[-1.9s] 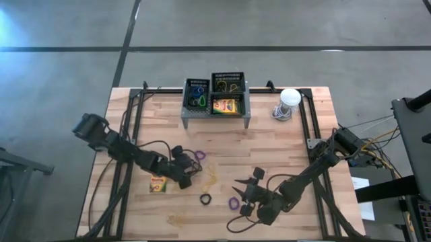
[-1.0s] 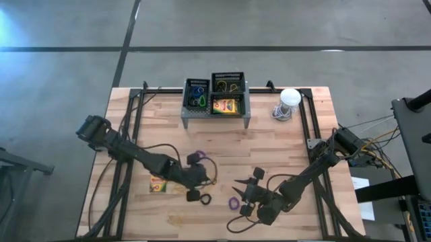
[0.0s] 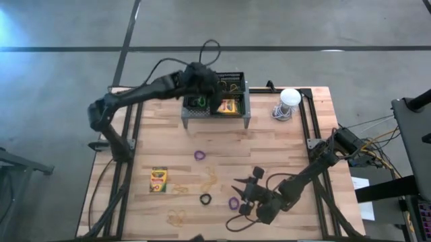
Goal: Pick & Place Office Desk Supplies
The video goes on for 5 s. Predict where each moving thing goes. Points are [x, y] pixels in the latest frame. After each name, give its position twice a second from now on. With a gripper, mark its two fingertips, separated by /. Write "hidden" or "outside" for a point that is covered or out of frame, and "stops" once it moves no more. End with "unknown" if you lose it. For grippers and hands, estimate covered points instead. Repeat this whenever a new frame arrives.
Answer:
robot's left gripper: [221, 89]/[221, 90] [227, 81]/[227, 81] [218, 82]/[219, 83] [216, 83]/[218, 85] [216, 83]/[218, 85] [215, 82]/[219, 86] [213, 73]/[219, 77] [221, 113]/[223, 121] [213, 184]/[212, 193] [199, 185]/[200, 192] [199, 180]/[201, 186]
robot's right gripper: [232, 185]/[234, 180] [231, 184]/[233, 179] [231, 185]/[233, 179] [231, 185]/[233, 179] [231, 185]/[233, 179] [231, 185]/[233, 179] [231, 185]/[233, 180] [240, 195]/[241, 189] [253, 214]/[252, 207] [256, 204]/[256, 195] [256, 202]/[257, 194]

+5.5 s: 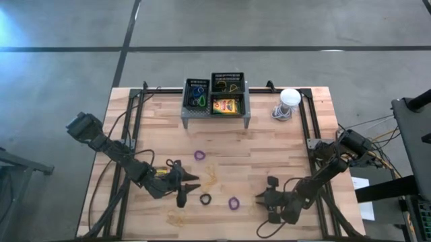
yellow rubber band: [255, 205] [253, 202] [233, 176] [219, 112] [223, 95] [226, 85] [228, 86] stops
robot's left gripper: [199, 179]/[201, 186] [199, 176]/[201, 183] [199, 174]/[201, 181] [199, 173]/[201, 179] [199, 172]/[201, 179] [199, 172]/[201, 179] [199, 172]/[201, 179] [200, 177]/[202, 184] [168, 191]/[172, 196] [148, 187]/[150, 187] [159, 177]/[159, 177]
robot's right gripper: [256, 202]/[257, 197] [257, 199]/[257, 199] [233, 173]/[233, 173] [221, 107]/[221, 107] [232, 77]/[232, 77] [233, 82]/[233, 82] [226, 84]/[229, 79] [231, 174]/[230, 169] [230, 204]/[230, 201] [227, 200]/[226, 197] [226, 200]/[226, 197]

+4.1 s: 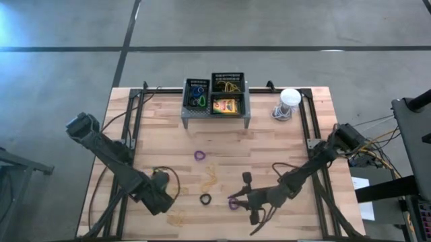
yellow crayon box: hidden hidden hidden [179, 158] [180, 158] [182, 163] [186, 176] [190, 187] [190, 187] [190, 186] [190, 182]
robot's left gripper: [159, 192]/[164, 196] [147, 183]/[148, 184] [164, 175]/[164, 175] [199, 179]/[199, 179] [174, 152]/[174, 152] [176, 164]/[176, 164] [188, 181]/[188, 181] [187, 203]/[187, 203] [185, 197]/[185, 198] [185, 192]/[185, 192] [187, 186]/[187, 186]
robot's right gripper: [228, 202]/[228, 199] [227, 200]/[226, 197] [225, 200]/[225, 197] [224, 199]/[224, 196] [224, 199]/[224, 196] [224, 199]/[224, 196] [224, 199]/[224, 196] [216, 189]/[216, 184] [200, 187]/[199, 178] [195, 187]/[194, 179] [196, 186]/[197, 179]

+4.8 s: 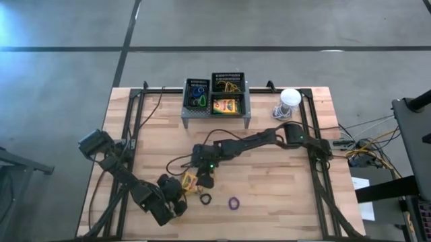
yellow crayon box: [189, 184] [190, 179] [191, 175] [192, 171] [196, 168] [201, 162] [206, 156] [207, 155] [207, 157] [210, 163] [213, 176]
robot's left gripper: [186, 187]/[186, 187] [188, 183]/[188, 183] [192, 178]/[192, 178] [192, 176]/[192, 176] [193, 175]/[193, 175] [190, 177]/[190, 177] [195, 161]/[200, 166] [198, 157]/[205, 165] [204, 157]/[208, 164] [210, 166]/[210, 168] [213, 183]/[213, 185]
robot's right gripper: [196, 187]/[197, 180] [195, 184]/[196, 177] [196, 178]/[198, 170] [198, 175]/[199, 172] [200, 172]/[200, 172] [210, 162]/[210, 162] [215, 155]/[215, 155] [215, 155]/[215, 155] [215, 157]/[215, 157] [216, 161]/[216, 160] [230, 176]/[229, 168]

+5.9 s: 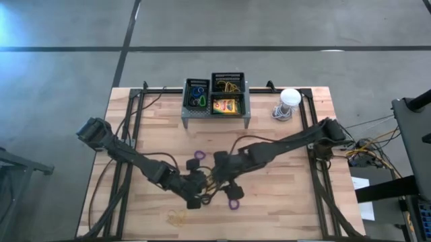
yellow crayon box: [213, 182] [213, 181] [216, 180] [227, 138] [229, 100] [225, 101] stops
robot's left gripper: [209, 183]/[209, 184] [208, 182]/[208, 184] [205, 178]/[206, 182] [202, 169]/[203, 174] stops
robot's right gripper: [219, 191]/[215, 177] [217, 187]/[216, 182] [225, 182]/[225, 181] [233, 141]/[234, 140] [234, 104]/[234, 103] [227, 103]/[228, 103] [226, 105]/[227, 105] [225, 106]/[230, 104] [228, 102]/[232, 100] [228, 101]/[234, 97] [237, 96]/[244, 90]

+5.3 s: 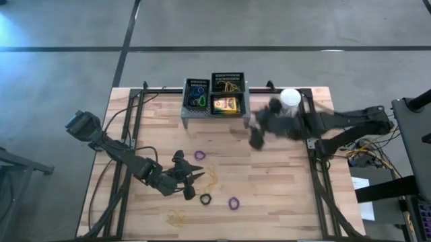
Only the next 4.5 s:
purple hair tie: [234, 203] [234, 203] [234, 203] [234, 203] [234, 203] [235, 197] [233, 181] [228, 163] stops
robot's left gripper: [203, 168]/[205, 173] [204, 169]/[205, 173] [205, 169]/[206, 174] [204, 169]/[206, 174] [205, 169]/[206, 174] [204, 169]/[205, 173] [209, 175]/[210, 180] [222, 173]/[223, 181] [226, 158]/[230, 169] [226, 159]/[228, 164]
robot's right gripper: [244, 123]/[249, 113] [246, 194]/[245, 183] [232, 207]/[230, 197] [235, 205]/[232, 197] [236, 203]/[234, 197] [237, 197]/[236, 194] [226, 176]/[226, 176] [231, 162]/[231, 161] stops

